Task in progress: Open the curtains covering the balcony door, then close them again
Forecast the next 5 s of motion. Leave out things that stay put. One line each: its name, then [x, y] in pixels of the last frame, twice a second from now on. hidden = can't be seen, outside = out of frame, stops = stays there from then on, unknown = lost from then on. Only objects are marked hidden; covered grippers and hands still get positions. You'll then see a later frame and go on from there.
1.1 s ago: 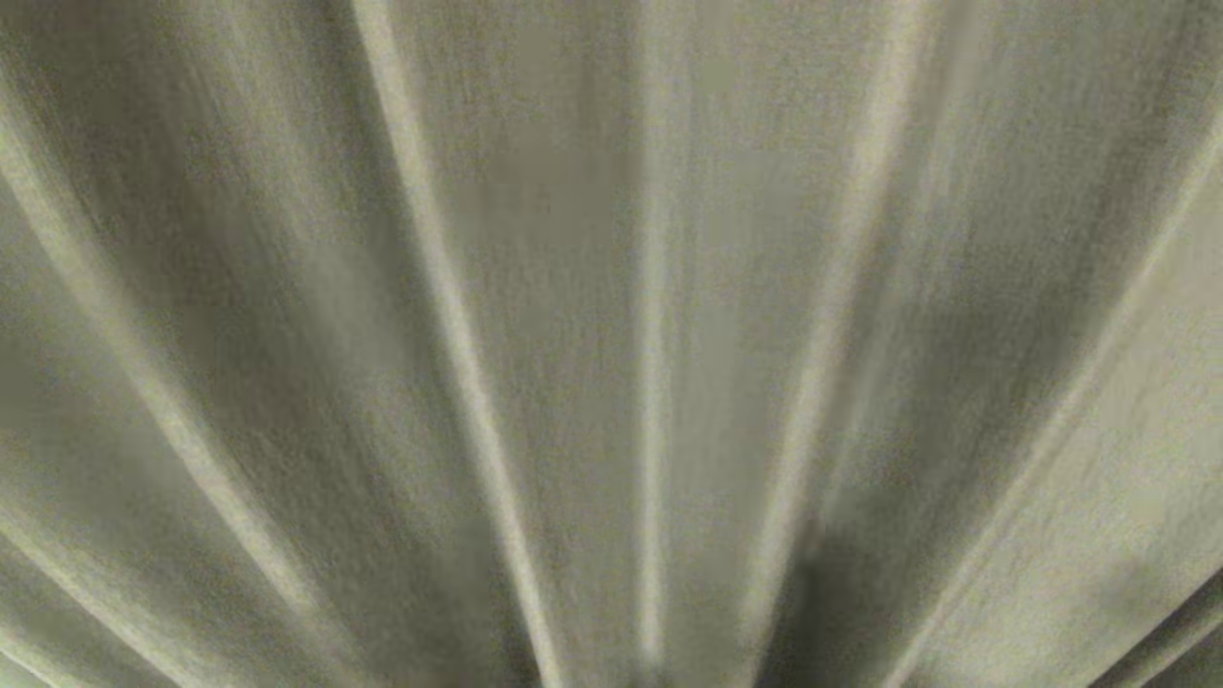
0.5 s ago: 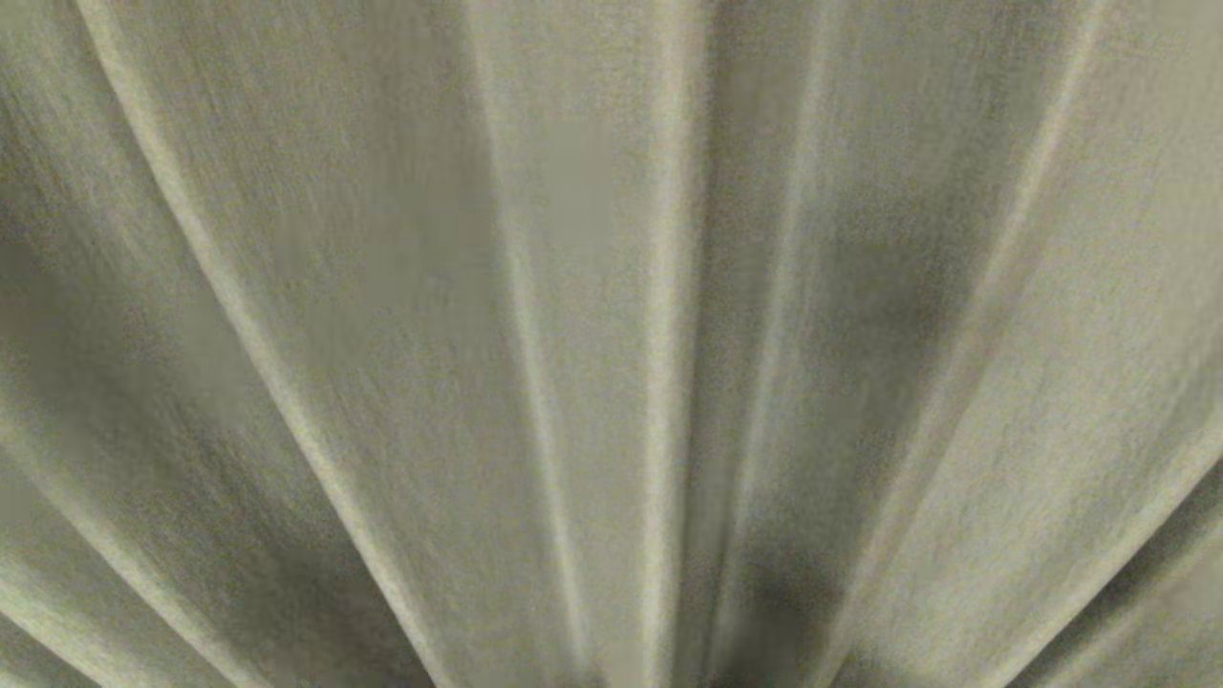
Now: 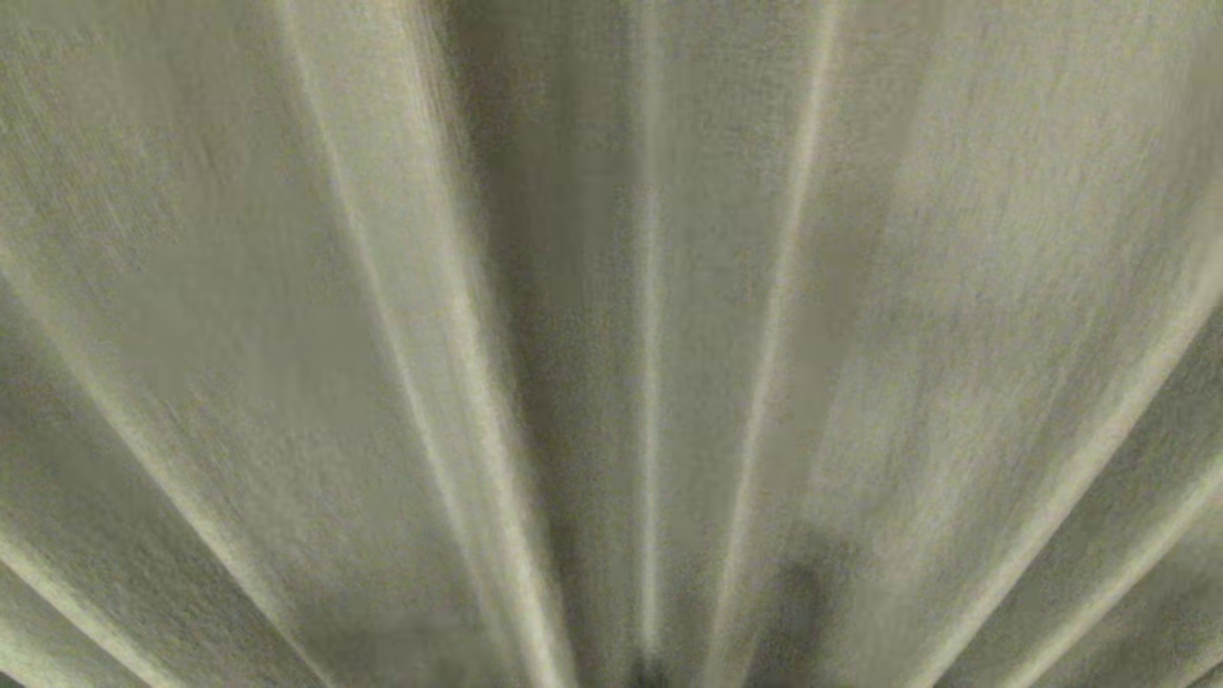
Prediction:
grey-green curtain panel: [611, 344] [611, 344] [613, 344] [617, 342] [623, 338] [638, 333] [676, 327] [764, 328] [861, 336] [899, 340] [915, 343]
grey-green curtain panel: hidden hidden [8, 678] [31, 660] [60, 633] [87, 592] [120, 508] [169, 409] [251, 361] [287, 349] [303, 345]

